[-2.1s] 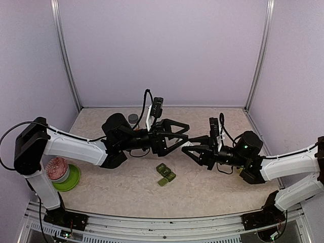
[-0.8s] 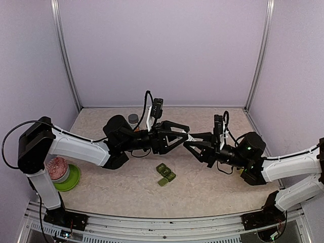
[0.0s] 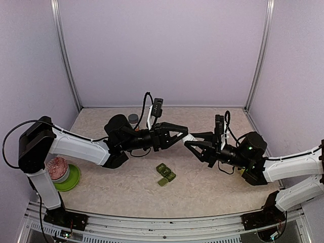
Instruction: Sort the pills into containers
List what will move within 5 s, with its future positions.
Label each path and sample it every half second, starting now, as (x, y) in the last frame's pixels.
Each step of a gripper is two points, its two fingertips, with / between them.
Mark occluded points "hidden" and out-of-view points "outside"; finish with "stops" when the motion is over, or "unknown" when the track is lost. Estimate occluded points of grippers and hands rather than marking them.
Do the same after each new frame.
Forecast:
white pill bottle: (190, 139) (191, 140) (192, 140) (195, 140) (195, 143) (193, 150) (192, 157) (188, 164) (184, 170) (182, 172) (181, 172)
white bottle cap: (181, 135) (170, 135) (160, 137) (152, 147) (147, 156) (146, 158) (145, 161) (144, 161) (144, 161) hidden hidden
robot's left gripper: (187, 130)/(187, 132) (179, 130)/(180, 131) (165, 133)/(168, 135) (153, 141)/(158, 143) (145, 153)/(151, 155) (141, 156)/(150, 158) (139, 149)/(154, 152) (142, 145)/(158, 148) (145, 145)/(160, 149) (147, 147)/(161, 152) (150, 150)/(164, 157)
robot's right gripper: (186, 142)/(188, 136) (187, 144)/(189, 138) (189, 144)/(191, 138) (192, 145)/(194, 138) (192, 147)/(193, 140) (192, 149)/(193, 142) (190, 159)/(191, 153) (183, 168)/(184, 162) (179, 174)/(181, 169) (178, 175)/(180, 170) (176, 174)/(178, 169)

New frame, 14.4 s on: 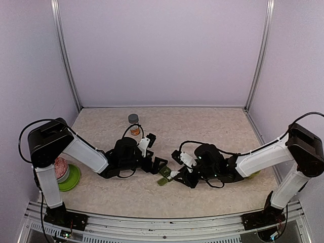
white pill bottle: (177, 174) (178, 171) (179, 169) (181, 165) (184, 158) (186, 155) (187, 154) (188, 155) (191, 154) (192, 155) (192, 157)
robot's left gripper: (153, 154)/(167, 162) (153, 154)/(167, 162) (153, 152)/(167, 160) (152, 148)/(166, 156) (151, 147)/(165, 155) (149, 146)/(164, 153) (148, 145)/(162, 152) (139, 143)/(155, 148) (136, 145)/(153, 149) (136, 146)/(153, 150) (134, 150)/(150, 155)
robot's right gripper: (174, 178)/(178, 174) (176, 178)/(179, 173) (174, 173)/(178, 168) (178, 169)/(181, 163) (180, 161)/(183, 155) (181, 158)/(185, 152) (183, 158)/(186, 151) (183, 158)/(187, 152) (189, 156)/(192, 149) (188, 161)/(191, 154) (187, 163)/(190, 157)

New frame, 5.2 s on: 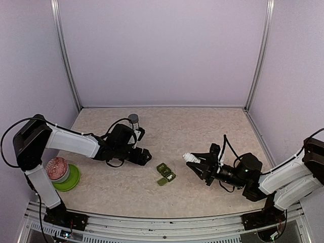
robot's left gripper: (136, 153)/(151, 158) (139, 157)/(152, 162) (140, 158)/(150, 163) (141, 158)/(149, 162) (143, 158)/(148, 161) (144, 156)/(148, 158) (144, 157)/(152, 161) (147, 161)/(154, 164) (148, 161)/(153, 163) (148, 159)/(153, 161) (151, 157)/(155, 159)

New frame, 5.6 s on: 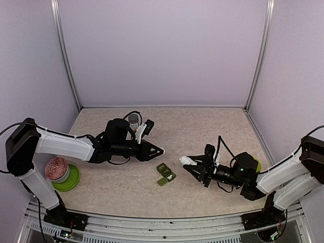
white pill bottle: (188, 161) (188, 161) (187, 158) (185, 157) (185, 156) (185, 156) (185, 155) (185, 155) (184, 156) stops
white bottle cap: (163, 151) (168, 149) (174, 148) (177, 149) (178, 150) (179, 152) (179, 153) (179, 153) (177, 153) stops
robot's left gripper: (159, 150)/(162, 152) (166, 148)/(168, 149) (171, 147)/(172, 148) (174, 149)/(175, 150) (176, 150)/(176, 151) (176, 150)/(176, 151) (177, 152)/(177, 153) (177, 153)/(178, 154) (171, 147)/(174, 149) (170, 151)/(175, 152) (175, 149)/(180, 151)
robot's right gripper: (184, 166)/(187, 159) (184, 165)/(187, 159) (182, 163)/(185, 156) (181, 161)/(184, 154) (180, 161)/(183, 154) (180, 161)/(183, 154) (180, 160)/(183, 153) (180, 161)/(183, 154) (179, 161)/(182, 154) (179, 162)/(182, 155) (176, 160)/(180, 153)

